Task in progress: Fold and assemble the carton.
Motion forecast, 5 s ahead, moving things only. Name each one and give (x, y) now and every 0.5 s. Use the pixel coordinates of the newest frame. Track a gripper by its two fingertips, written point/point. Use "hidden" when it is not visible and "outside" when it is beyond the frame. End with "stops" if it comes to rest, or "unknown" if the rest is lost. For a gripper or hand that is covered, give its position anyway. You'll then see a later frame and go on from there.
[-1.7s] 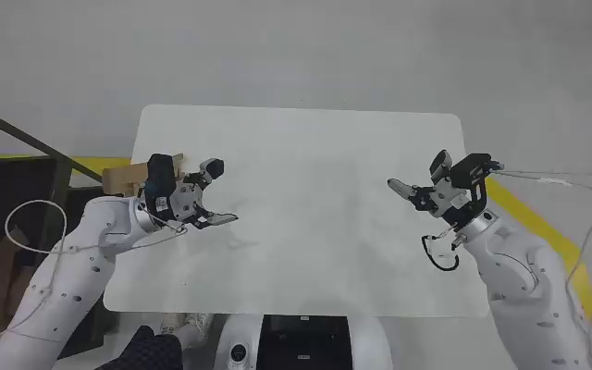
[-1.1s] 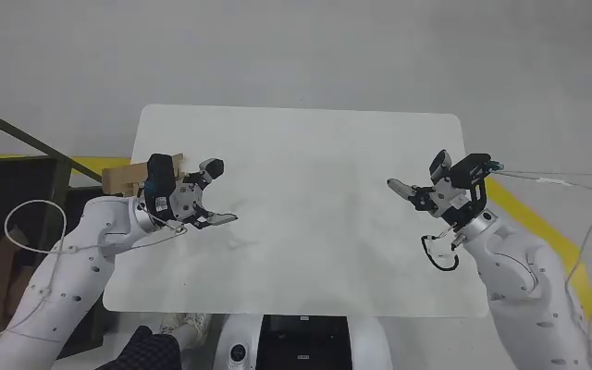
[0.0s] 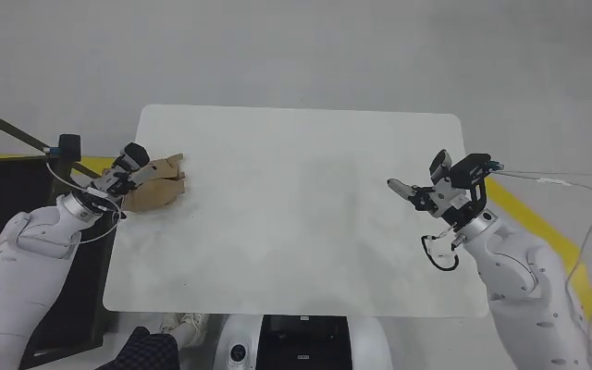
brown cardboard carton: (147, 182) (147, 182) (147, 182) (147, 182) (147, 182) (148, 182) (151, 182) (153, 182) (154, 181) (158, 171) (183, 162)
robot's left gripper: (143, 149)/(154, 171) (107, 161)/(116, 168) (106, 160)/(115, 168) (75, 172)/(86, 161) (90, 181)/(106, 164) (96, 178)/(107, 165) (106, 174)/(108, 170) (108, 178)/(114, 172) (113, 175)/(114, 174) (109, 153)/(109, 153) (141, 136)/(140, 136)

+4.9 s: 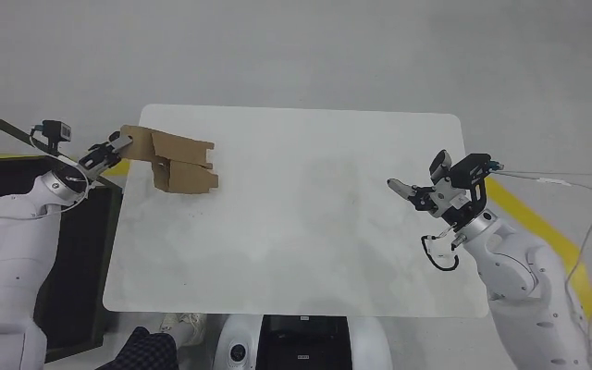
brown cardboard carton: (174, 160) (217, 171) (260, 181) (270, 185) (279, 188) stops
robot's left gripper: (132, 137)/(132, 137) (184, 147)/(184, 147) (225, 143)/(225, 143) (253, 147)/(253, 147) stops
robot's right gripper: (387, 184)/(431, 155) (387, 184)/(431, 155) (387, 184)/(431, 155) (387, 184)/(431, 155) (387, 184)/(431, 155) (387, 184)/(431, 155) (379, 202)/(403, 172) (361, 222)/(347, 210) (354, 221)/(336, 214) (332, 235)/(318, 232) (329, 235)/(305, 232)

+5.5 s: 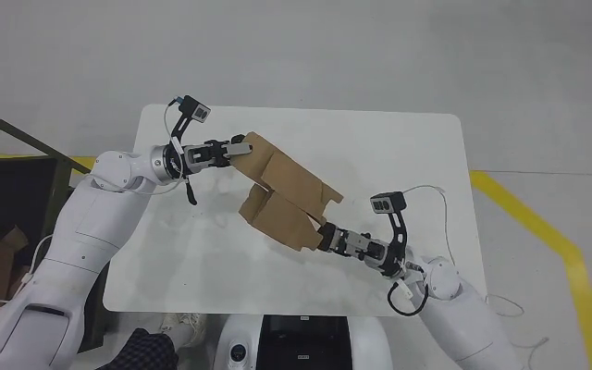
brown cardboard carton: (284, 192) (283, 192) (280, 189) (278, 187) (281, 190) (282, 191) (285, 192) (296, 205) (305, 211) (308, 207) (309, 201)
robot's left gripper: (253, 148)/(253, 148) (253, 148)/(253, 148) (253, 148)/(253, 148) (253, 148)/(253, 148) (253, 148)/(253, 148) (253, 148)/(253, 148) (254, 148)/(252, 147) (253, 152)/(235, 146) (253, 152)/(235, 146) (253, 152)/(235, 146) (259, 158)/(241, 150)
robot's right gripper: (349, 238)/(315, 233) (346, 247)/(310, 244) (339, 240)/(304, 239) (320, 231)/(299, 233) (309, 230)/(297, 232) (298, 227)/(296, 227) (302, 225)/(302, 225) (319, 225)/(319, 225) (330, 232)/(330, 232) (335, 218)/(335, 218) (332, 211)/(332, 211)

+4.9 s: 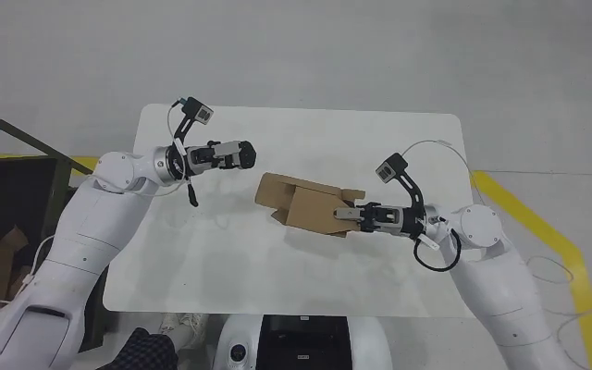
brown cardboard carton: (309, 204) (307, 191) (301, 190) (295, 195) (292, 196) (289, 195) (288, 193) stops
robot's left gripper: (256, 154)/(238, 147) (271, 179)/(255, 167) (275, 188)/(254, 172) (278, 197)/(256, 177) (284, 196)/(265, 176) (288, 191)/(285, 186) (287, 194)/(286, 193) (284, 187)/(284, 187) (287, 187)/(287, 187) stops
robot's right gripper: (333, 213)/(333, 214) (324, 200)/(324, 201) (318, 197)/(318, 197) (310, 200)/(310, 200) (306, 199)/(306, 199) (307, 200)/(307, 200) (307, 200)/(307, 200) (326, 186)/(313, 203) (333, 181)/(310, 201) (310, 179)/(293, 200) (331, 169)/(307, 190)

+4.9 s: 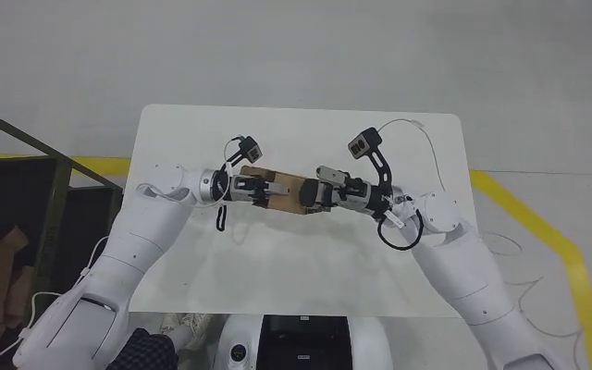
robot's left gripper: (291, 192)/(291, 192) (284, 186)/(284, 186) (283, 188)/(283, 188) (285, 185)/(285, 185) (284, 184)/(284, 183) (285, 181)/(285, 181) (286, 181)/(285, 181) (281, 182)/(281, 182) (284, 190)/(284, 190) (289, 198)/(288, 197) (283, 189)/(283, 189)
robot's right gripper: (321, 171)/(299, 191) (339, 179)/(314, 200) (352, 167)/(322, 187) (335, 185)/(306, 204) (332, 198)/(301, 217) (318, 203)/(290, 223) (306, 201)/(282, 220) (331, 192)/(301, 213) (345, 171)/(312, 192) (347, 163)/(314, 185) (360, 157)/(326, 177)

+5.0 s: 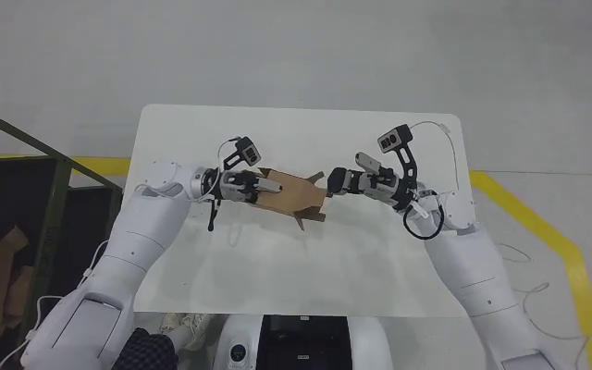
brown cardboard carton: (286, 193) (280, 181) (278, 179) (277, 180) (277, 184) (275, 184) (275, 192) (276, 196) (277, 194) (276, 190) (274, 178)
robot's left gripper: (283, 189)/(283, 189) (271, 175)/(271, 175) (270, 170)/(270, 170) (273, 173)/(273, 172) (276, 175)/(276, 175) (273, 173)/(273, 172) (273, 178)/(272, 178) (278, 185)/(277, 184) (280, 181)/(280, 181) (281, 180)/(281, 180) (277, 165)/(276, 165)
robot's right gripper: (360, 157)/(326, 177) (340, 183)/(328, 203) (314, 194)/(307, 214) (303, 194)/(299, 212) (293, 198)/(294, 215) (297, 192)/(296, 209) (343, 168)/(322, 178) (354, 160)/(321, 165) (340, 183)/(302, 189) (352, 174)/(310, 181) (351, 204)/(306, 210)

